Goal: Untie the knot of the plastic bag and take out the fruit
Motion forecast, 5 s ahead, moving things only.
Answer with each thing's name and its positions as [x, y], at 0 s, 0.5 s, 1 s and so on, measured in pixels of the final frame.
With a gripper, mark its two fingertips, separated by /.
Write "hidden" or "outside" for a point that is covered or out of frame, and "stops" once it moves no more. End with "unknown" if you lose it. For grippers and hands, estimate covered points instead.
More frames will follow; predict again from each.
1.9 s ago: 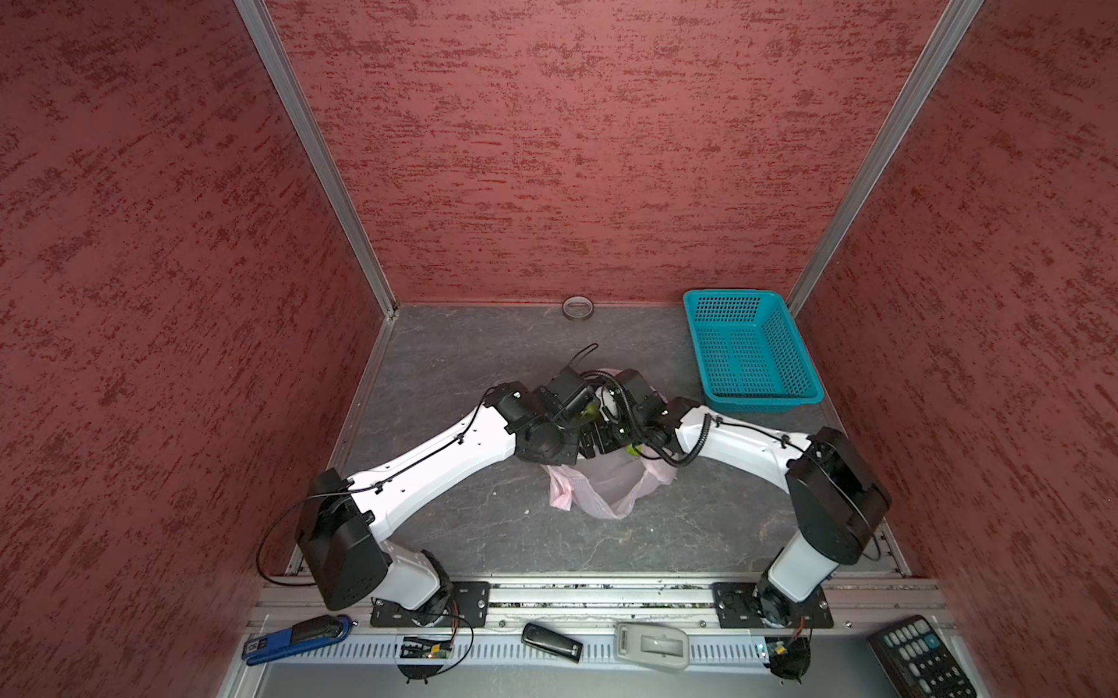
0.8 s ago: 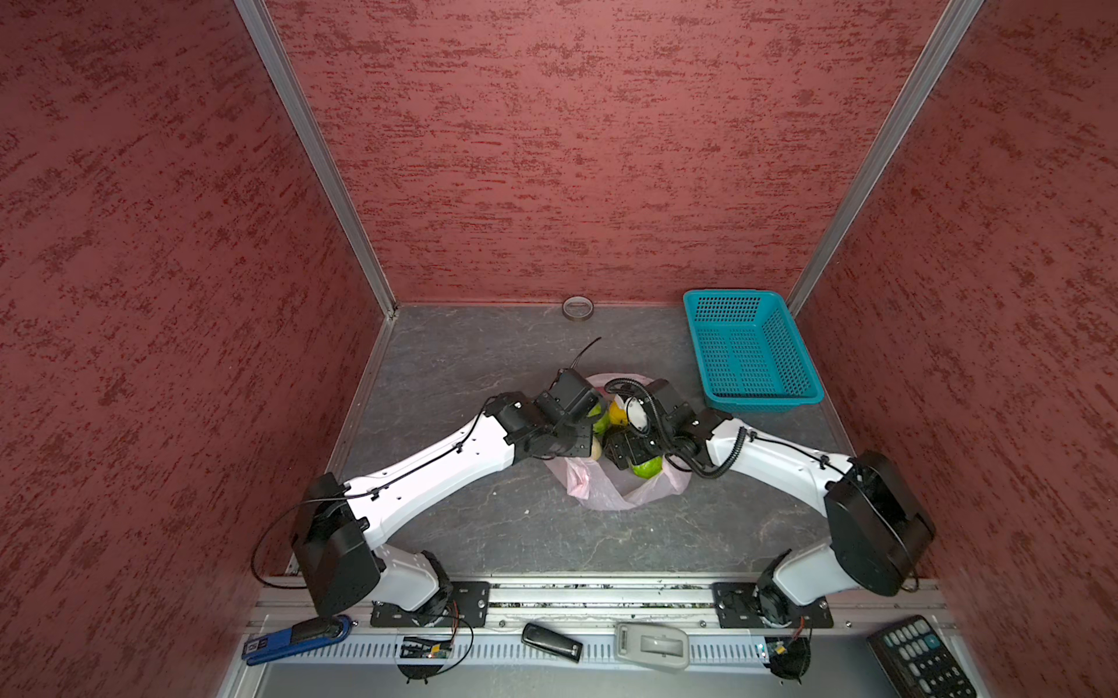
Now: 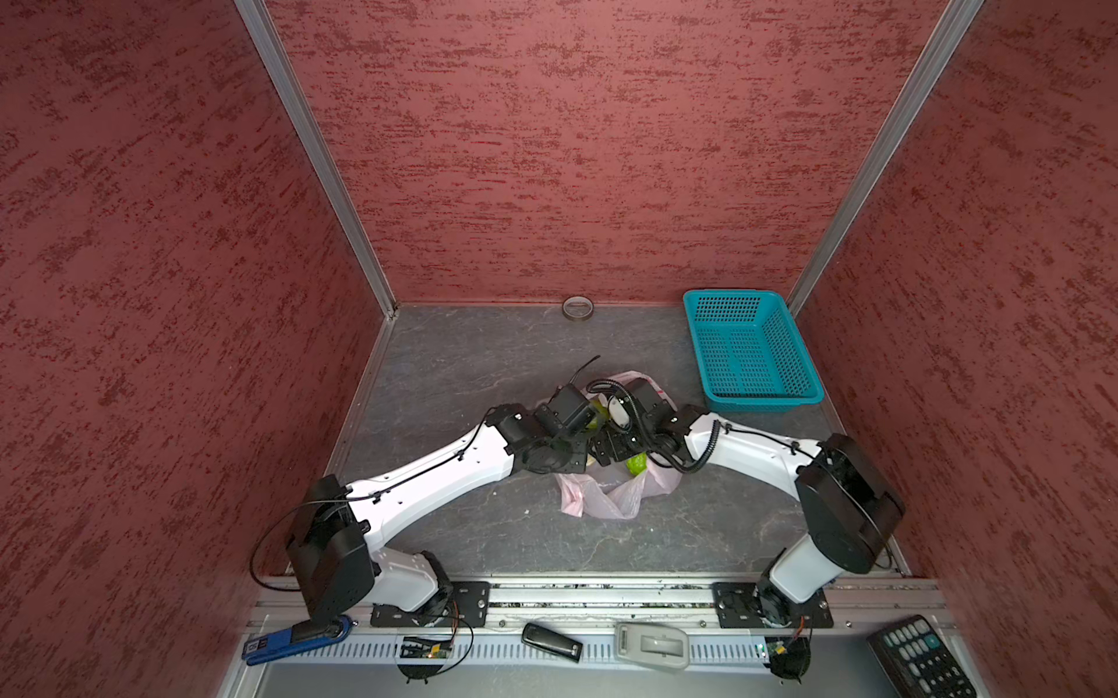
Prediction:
dark brown fruit: hidden hidden hidden hidden [604, 441] [618, 416] [697, 371] [732, 356] [725, 361] [713, 358] hidden
robot's right gripper: [589, 450]/[622, 436] [594, 440]/[624, 433] [600, 446]/[622, 441] [597, 451]/[617, 444] [595, 455]/[613, 444] [602, 435]/[620, 423] [692, 363]/[714, 366] [724, 354]/[746, 361] [721, 361]/[743, 369] [716, 356]/[752, 368] [692, 341]/[730, 349]

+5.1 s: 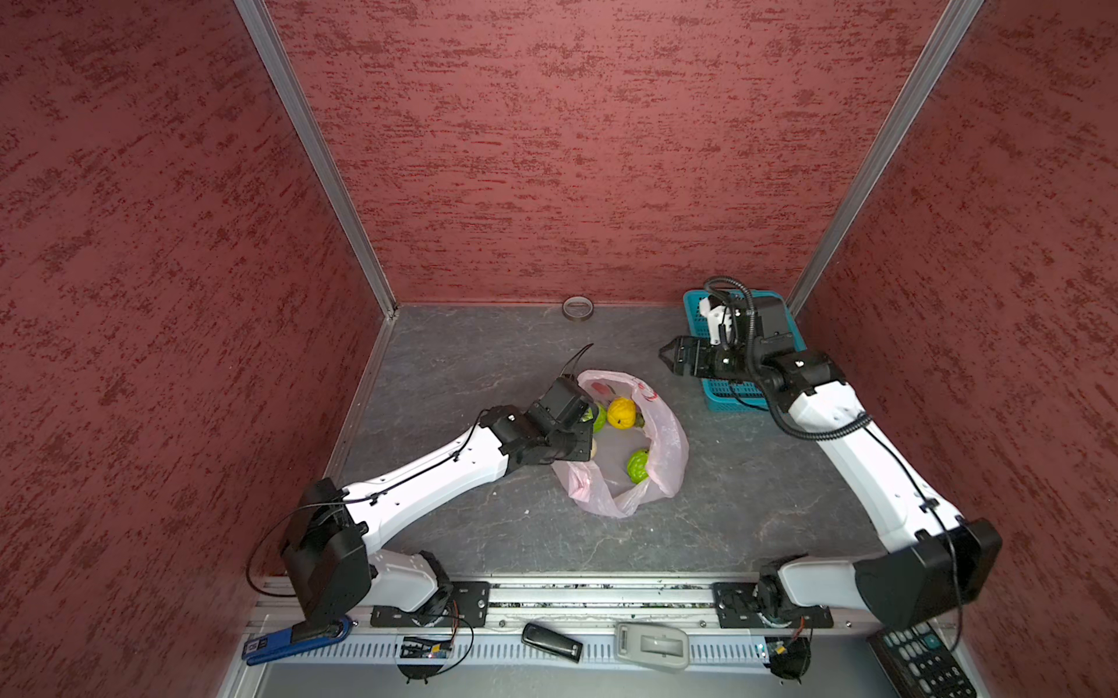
bumpy green fruit: [638, 466] [641, 468] [640, 471] [644, 471] [654, 473] [649, 474] [640, 471] [638, 469] [627, 464] [629, 421] [727, 365]
robot's left gripper: [582, 441]/[582, 441] [582, 442]/[582, 442] [581, 449]/[582, 449] [589, 455]/[589, 455] [599, 463]/[600, 463] [598, 471]/[598, 471] [592, 471]/[592, 471] [590, 467]/[590, 467] [597, 455]/[598, 455] [596, 453]/[596, 453] [587, 461]/[587, 461]
robot's right gripper: [662, 352]/[699, 355] [597, 417]/[631, 413] [593, 446]/[626, 442] [598, 451]/[632, 449] [619, 455]/[661, 455] [622, 460]/[664, 461] [621, 459]/[655, 460] [618, 459]/[648, 459] [607, 457]/[638, 453] [615, 418]/[647, 417] [716, 348]/[746, 361]

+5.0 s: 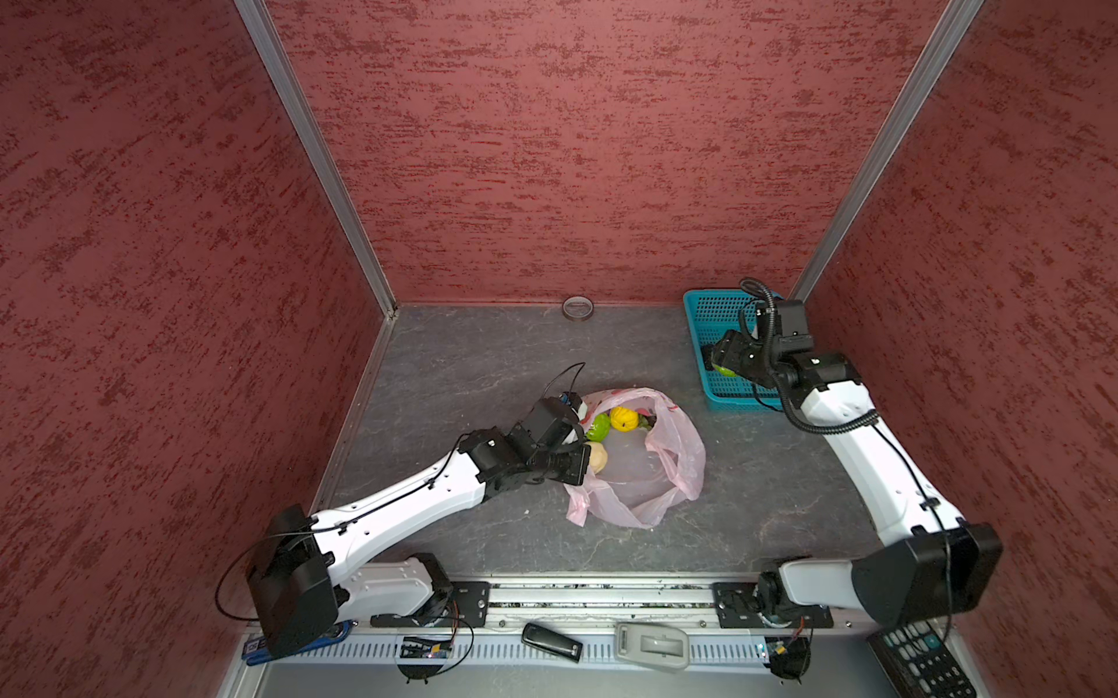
robot's left gripper: [587, 461]/[587, 461] [587, 462]/[587, 462] [580, 465]/[581, 465] [581, 462]/[581, 462] [577, 462]/[577, 462] [576, 463]/[576, 463] [578, 466]/[578, 466] [579, 463]/[580, 463] [577, 472]/[578, 472] [571, 481]/[571, 482] [572, 482]/[572, 482]
robot's right gripper: [716, 348]/[746, 361] [734, 356]/[759, 371] [728, 354]/[759, 370] [726, 339]/[760, 357] [667, 367]/[702, 378] [599, 441]/[635, 439] [600, 470]/[630, 467] [590, 484]/[617, 480] [571, 470]/[604, 469] [570, 454]/[600, 457] [572, 455]/[600, 457]

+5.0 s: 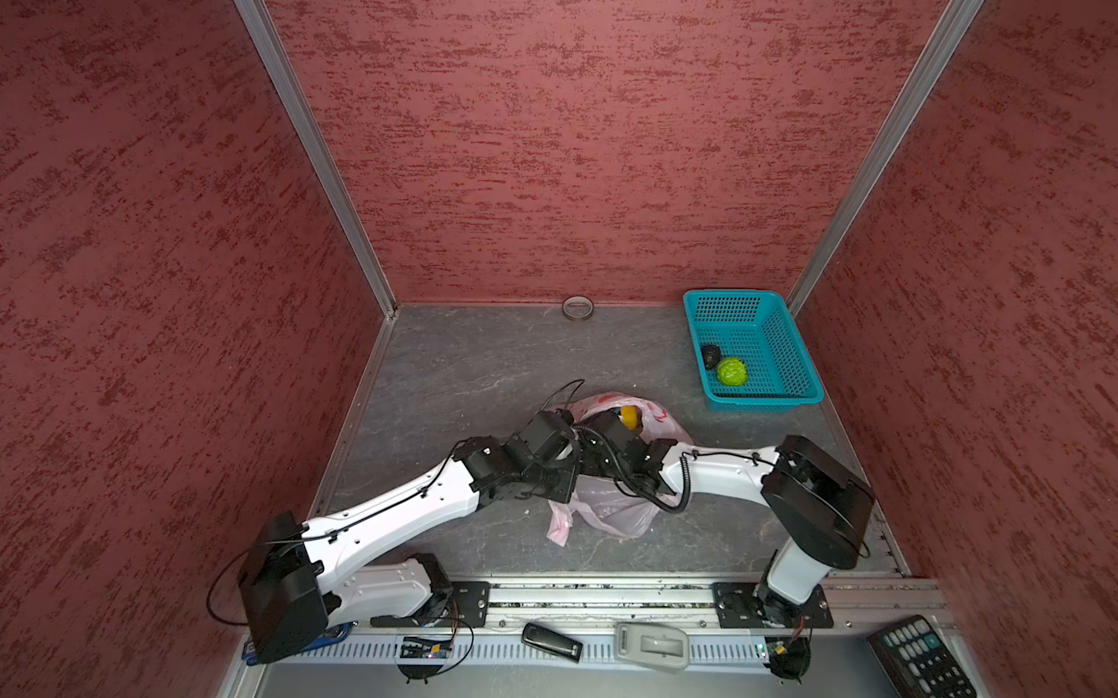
beige fruit: hidden [601, 461] [636, 433] [681, 399] hidden hidden hidden [765, 384] hidden [762, 387] [762, 387]
robot's right gripper: [572, 455]/[600, 457] [584, 469]/[611, 468] [605, 462]/[634, 461] [646, 413]/[677, 416] [722, 363]/[752, 374] [741, 363]/[766, 375] [744, 354]/[780, 373] [742, 351]/[778, 369] [699, 341]/[738, 354] [626, 393]/[664, 394] [592, 465]/[627, 459]

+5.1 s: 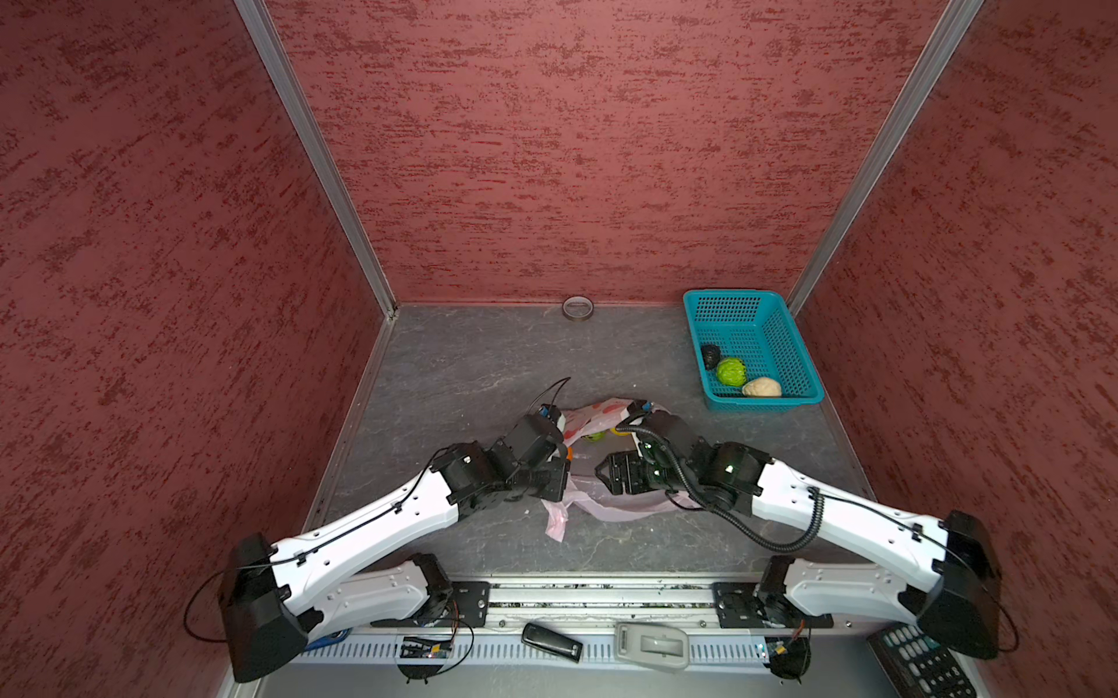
mottled green fruit: [597, 431] hidden hidden hidden hidden hidden hidden hidden [633, 396] [706, 351] [755, 359]
robot's left gripper: [563, 474]/[563, 474] [574, 462]/[574, 462] [574, 469]/[575, 469] [578, 469]/[579, 469] [579, 460]/[579, 460] stops
robot's right gripper: [595, 473]/[628, 467] [587, 493]/[611, 487] [570, 468]/[595, 467] [580, 434]/[607, 439] [577, 425]/[607, 431] [575, 415]/[600, 422] [584, 430]/[609, 436] [588, 434]/[614, 436] [602, 404]/[630, 407] [696, 351]/[723, 363] [750, 351]/[774, 367]

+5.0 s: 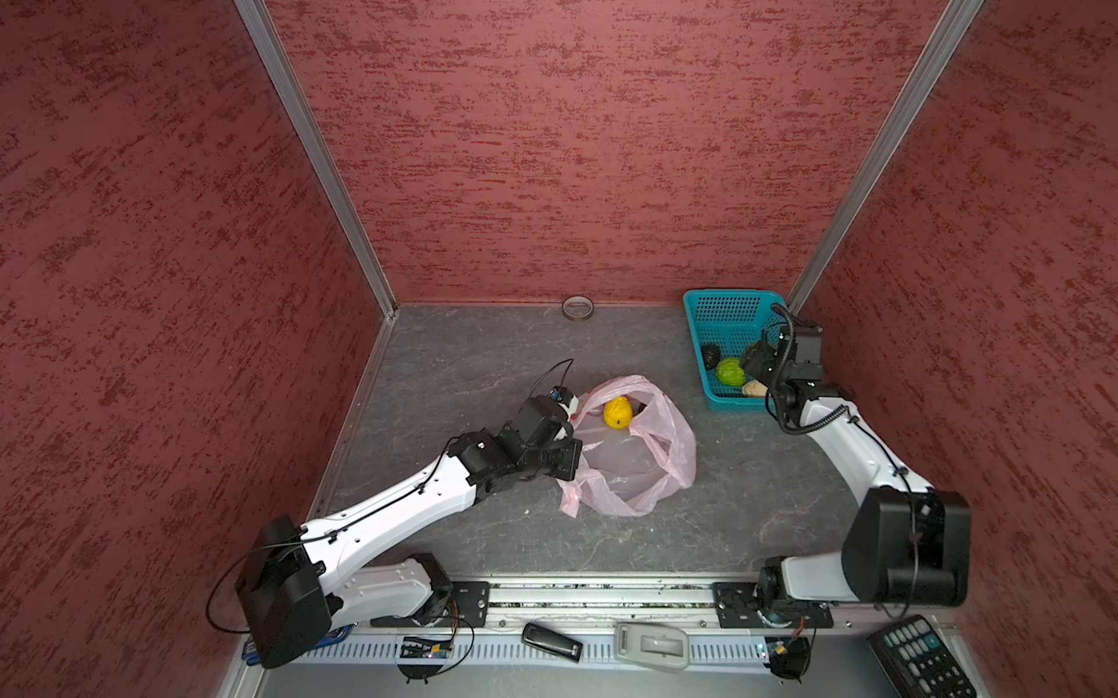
robot's left gripper: [579, 453]/[579, 453] [579, 461]/[579, 461] [570, 464]/[570, 464] [563, 470]/[564, 470] [559, 469]/[560, 469] [560, 462]/[560, 462] [562, 456]/[562, 456] [568, 452]/[568, 452] [577, 460]/[577, 460] [579, 465]/[579, 465] [592, 457]/[592, 457]
robot's right gripper: [750, 351]/[774, 367] [756, 346]/[776, 363] [755, 338]/[781, 357] [732, 342]/[761, 360] [656, 377]/[686, 385] [593, 439]/[625, 437] [584, 466]/[613, 461] [577, 473]/[604, 469] [581, 430]/[610, 435] [603, 416]/[635, 424] [603, 405]/[637, 415]

